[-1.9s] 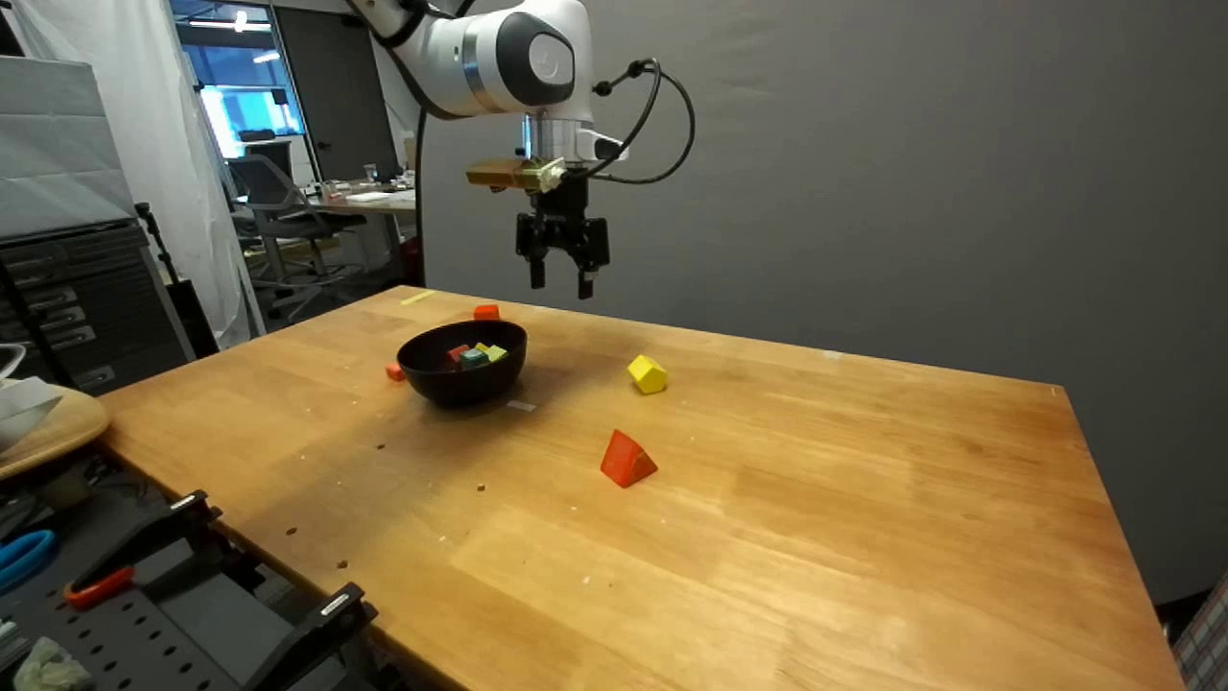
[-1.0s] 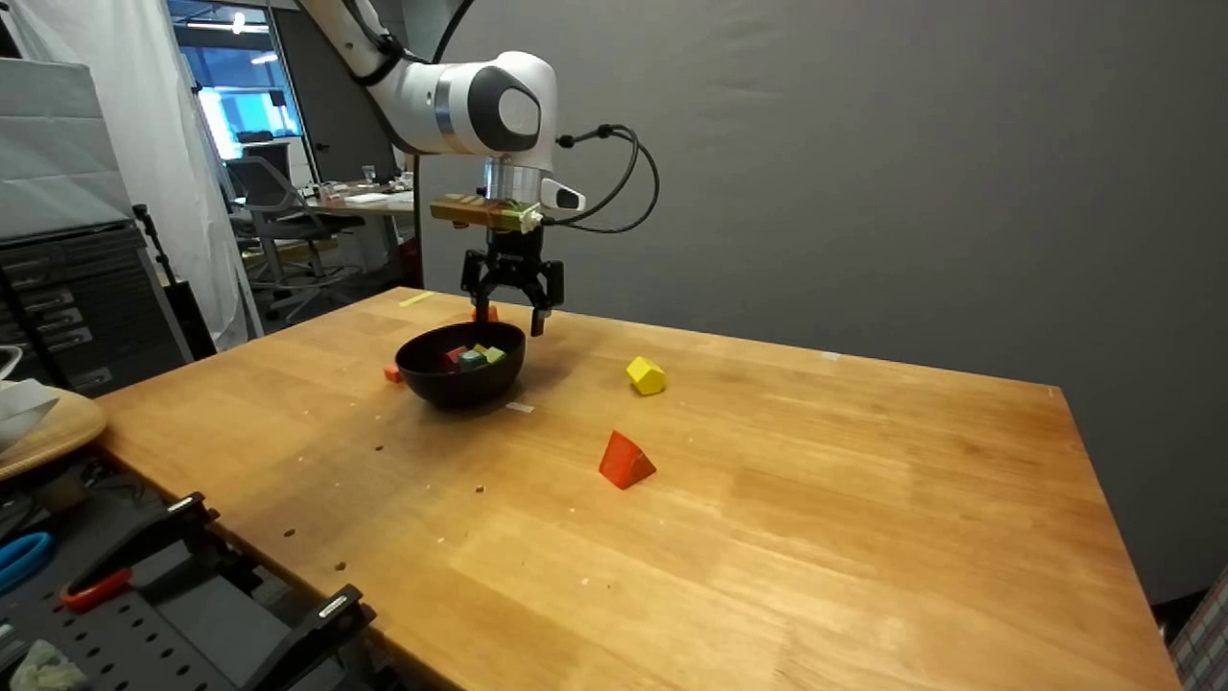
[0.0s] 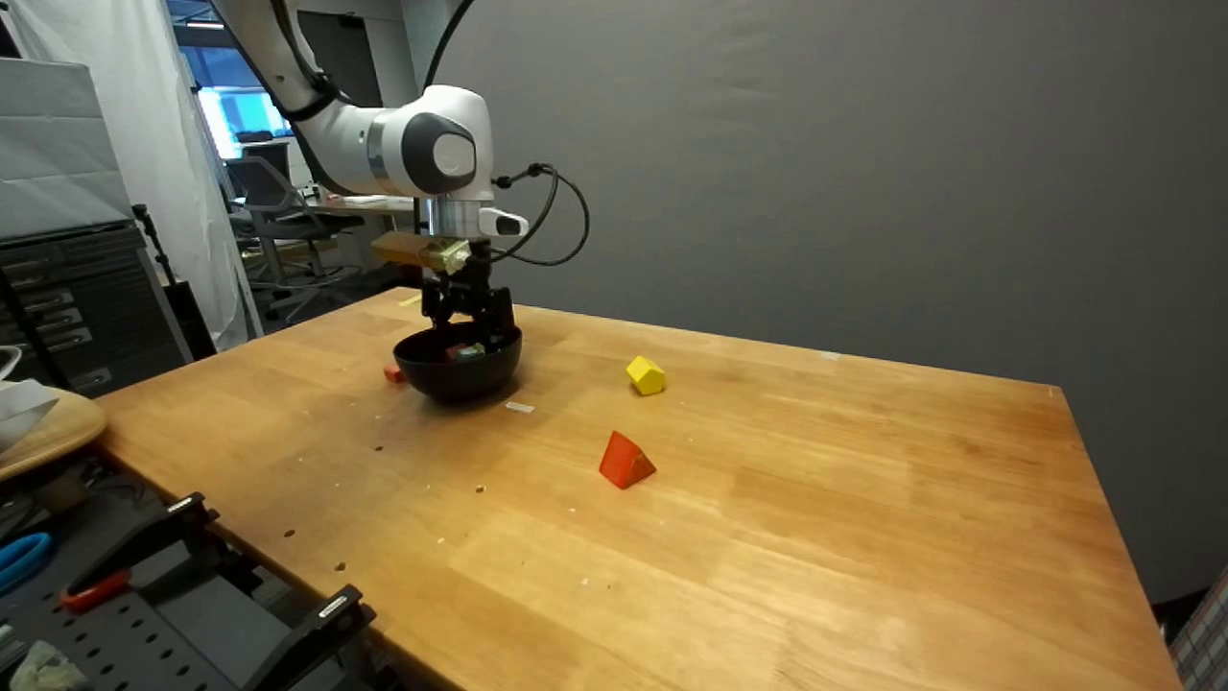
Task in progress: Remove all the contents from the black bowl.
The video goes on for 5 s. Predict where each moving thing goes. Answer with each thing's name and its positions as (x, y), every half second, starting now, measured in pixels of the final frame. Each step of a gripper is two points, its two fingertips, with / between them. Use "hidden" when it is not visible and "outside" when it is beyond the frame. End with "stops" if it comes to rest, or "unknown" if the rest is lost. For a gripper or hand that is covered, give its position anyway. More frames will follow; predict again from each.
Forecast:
gripper: (491, 358)/(447, 348) (492, 366)/(458, 355) (475, 365)/(459, 360) (476, 351)/(465, 348) (464, 331)/(454, 329) (490, 346)/(452, 333) (509, 355)/(462, 338) (507, 348)/(457, 331) (495, 351)/(453, 336) (486, 372)/(450, 357) (482, 371)/(449, 357)

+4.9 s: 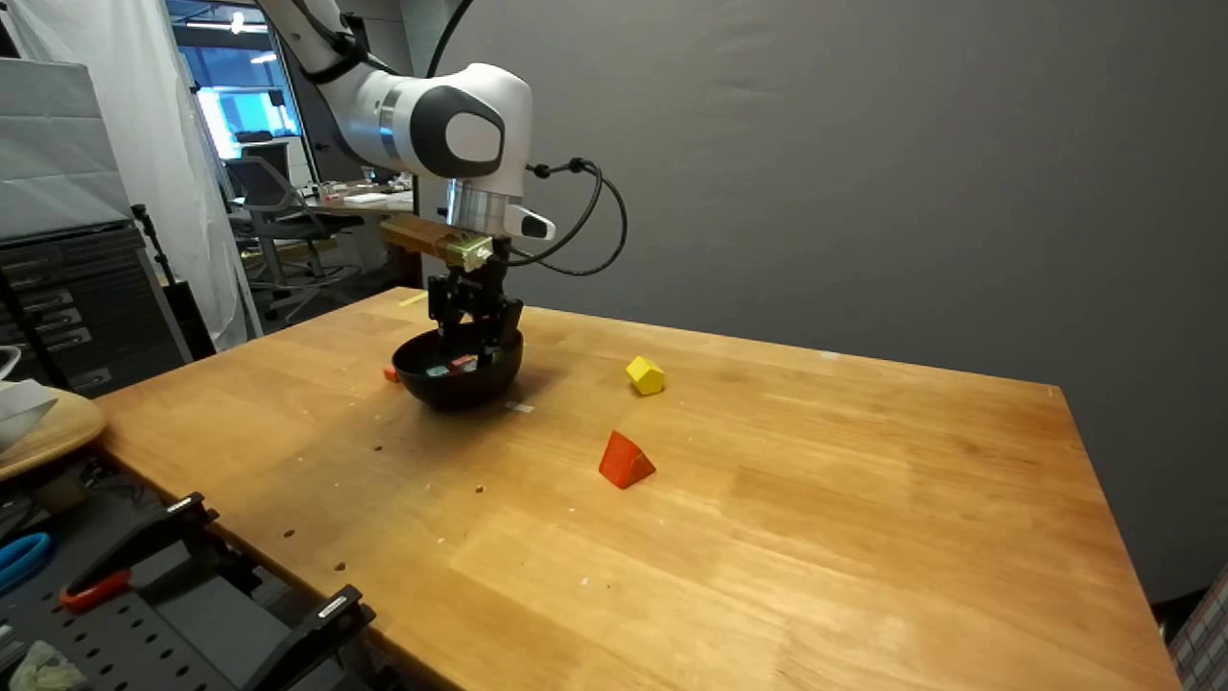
dark green cube: (472, 367) hidden hidden hidden hidden (474, 355) (472, 356) (470, 357) (466, 353) (442, 371) (451, 355)
long red block: (457, 372) hidden hidden hidden hidden hidden hidden (451, 370) (451, 370) hidden (449, 401)
light green block: hidden hidden (491, 357) (492, 355) (494, 352) (496, 349) (501, 345) (505, 344) (505, 349) (504, 369) (499, 382)
gripper: (484, 370)/(450, 357) (473, 372)/(438, 358) (473, 375)/(449, 366) (471, 374)/(462, 372) (486, 371)/(471, 370) (501, 363)/(483, 363) (500, 379)/(487, 375) (498, 378)/(489, 374) (494, 371)/(480, 361) (470, 389)/(451, 374) (483, 364)/(460, 350)

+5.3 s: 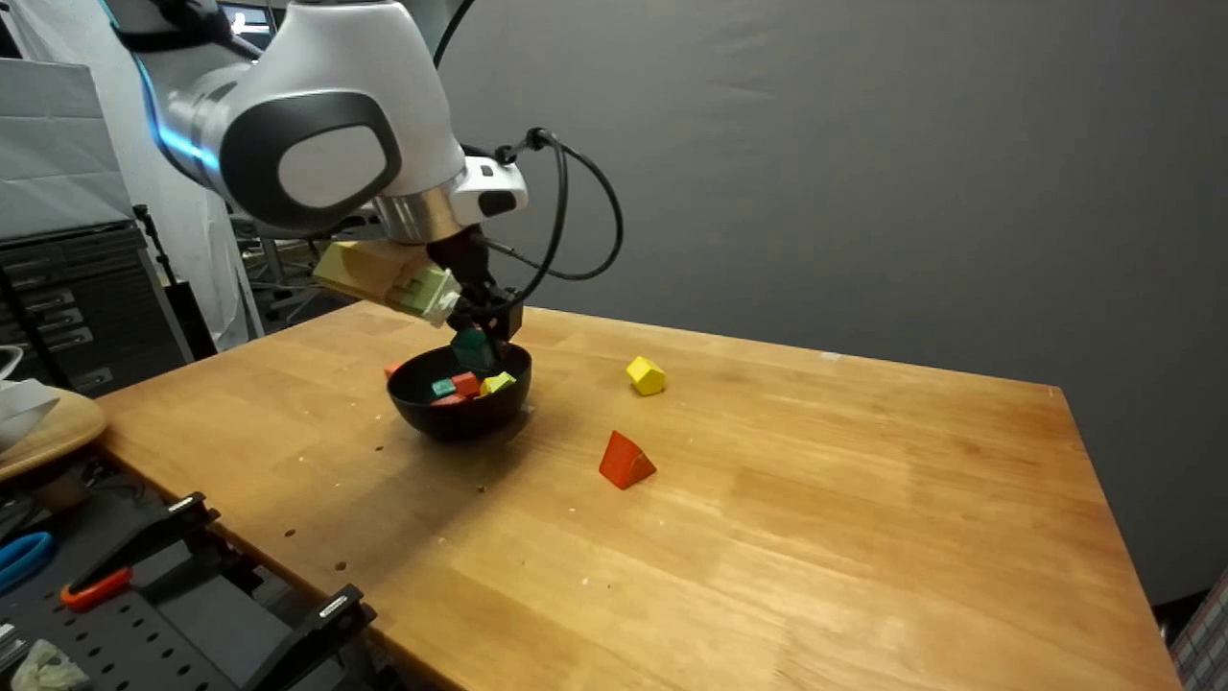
dark green cube: (472, 349) (483, 283) (494, 268) (507, 315) (513, 333) stops
gripper: (500, 353)/(471, 344) (505, 268)/(474, 265) (520, 271)/(491, 273) (526, 329)/(501, 329) (544, 335)/(507, 333) (545, 283)/(495, 287) (519, 289)/(467, 291) (520, 314)/(469, 307) (505, 329)/(453, 322) (493, 355)/(443, 343) (495, 380)/(449, 363)

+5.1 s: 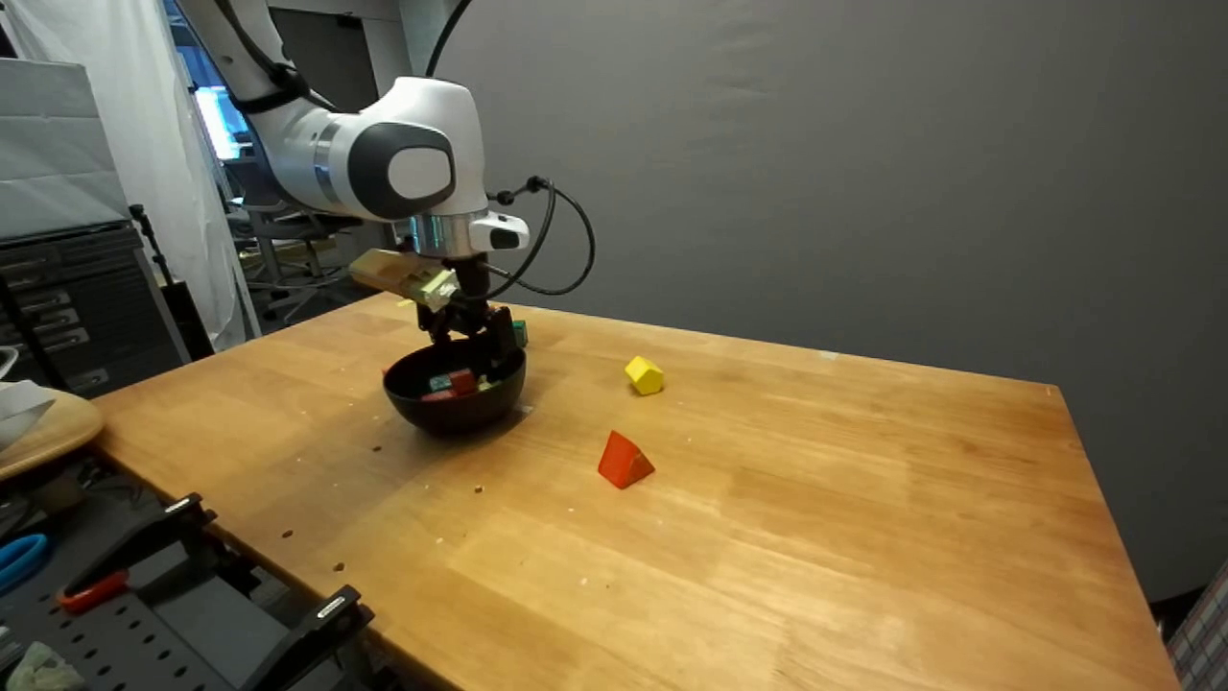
small teal block: (439, 384) (439, 384) (439, 384) (439, 384) (440, 383) (441, 382) (439, 382) (428, 382) (441, 381) (464, 361) (460, 316)
gripper: (495, 381)/(449, 363) (481, 380)/(438, 366) (443, 381)/(422, 377) (467, 380)/(430, 371) (490, 385)/(450, 371) (513, 368)/(476, 361) (499, 370)/(460, 369) (458, 400)/(409, 394) (456, 413)/(425, 404) (474, 391)/(451, 383) (474, 343)/(450, 338)

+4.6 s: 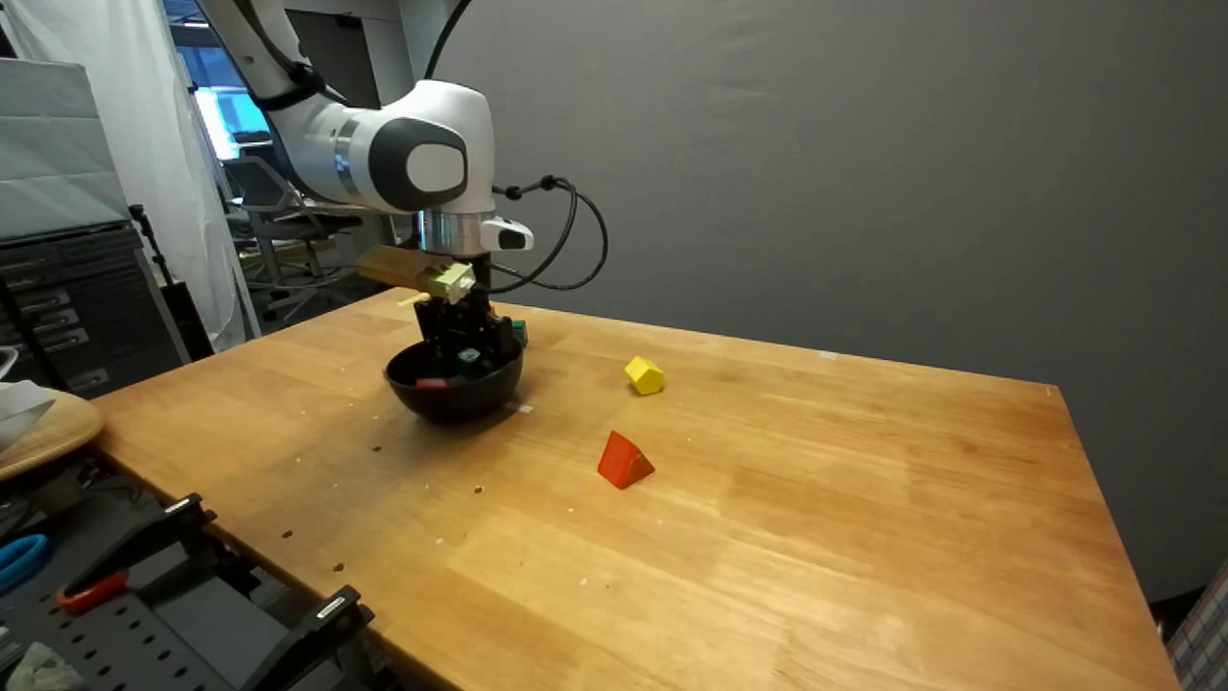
black bowl: (455, 380) (459, 374) (459, 374) (459, 374) (459, 374) (459, 374) (459, 374) (459, 374) (459, 374) (454, 375) (430, 381)
small teal block: (468, 357) (457, 306) (436, 261) (415, 287) (394, 313) (374, 338) stops
red cube: hidden (474, 369) (468, 372) (468, 372) (468, 372) (468, 372) (468, 372) (468, 372) (468, 372) (462, 373) (438, 379)
light green block: hidden (499, 374) (499, 374) (499, 374) (499, 374) (499, 374) (499, 374) (499, 374) (499, 374) (493, 374) (469, 378)
gripper: (478, 385)/(454, 377) (469, 327)/(445, 323) (450, 278)/(424, 279) (439, 320)/(413, 318) (452, 316)/(405, 313) (449, 298)/(400, 295) (462, 304)/(423, 300) (494, 349)/(459, 345) (511, 359)/(464, 358) (534, 345)/(477, 347) (505, 343)/(446, 343)

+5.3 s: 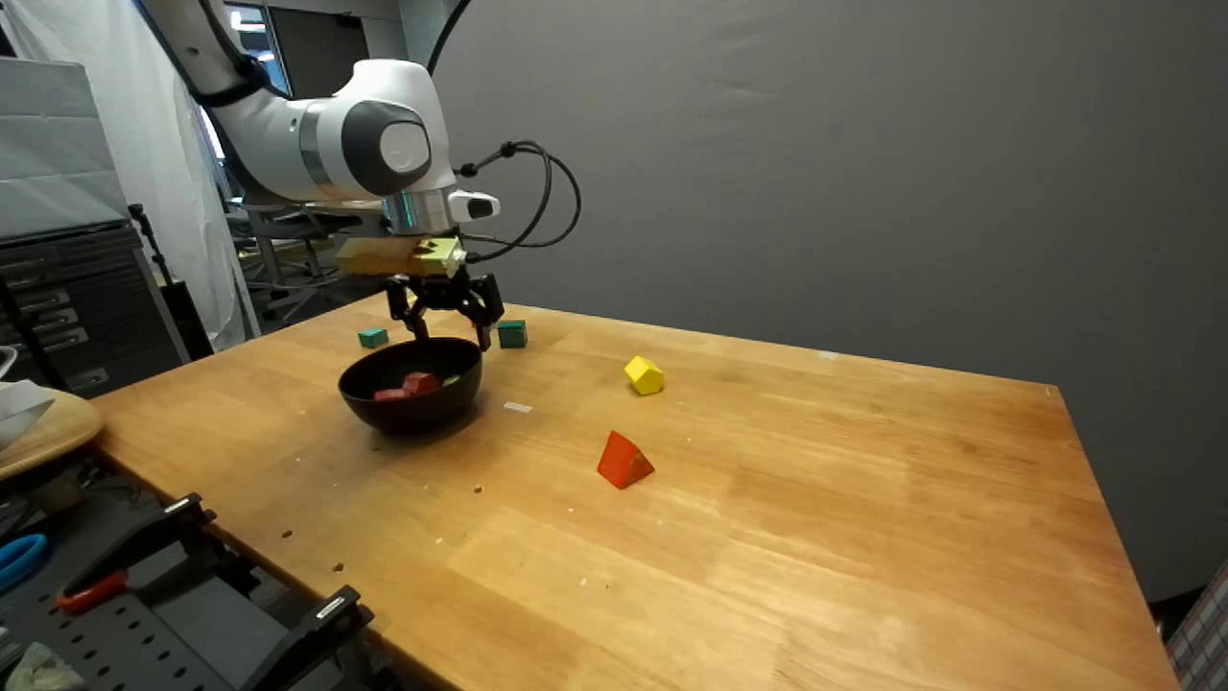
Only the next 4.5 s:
gripper: (487, 348)/(429, 347) (487, 322)/(437, 324) (458, 335)/(409, 338) (445, 354)/(392, 355) (466, 385)/(412, 379) (467, 373)/(413, 368) (456, 371)/(401, 367) (444, 383)/(398, 380) (437, 402)/(404, 398) (442, 386)/(419, 383)

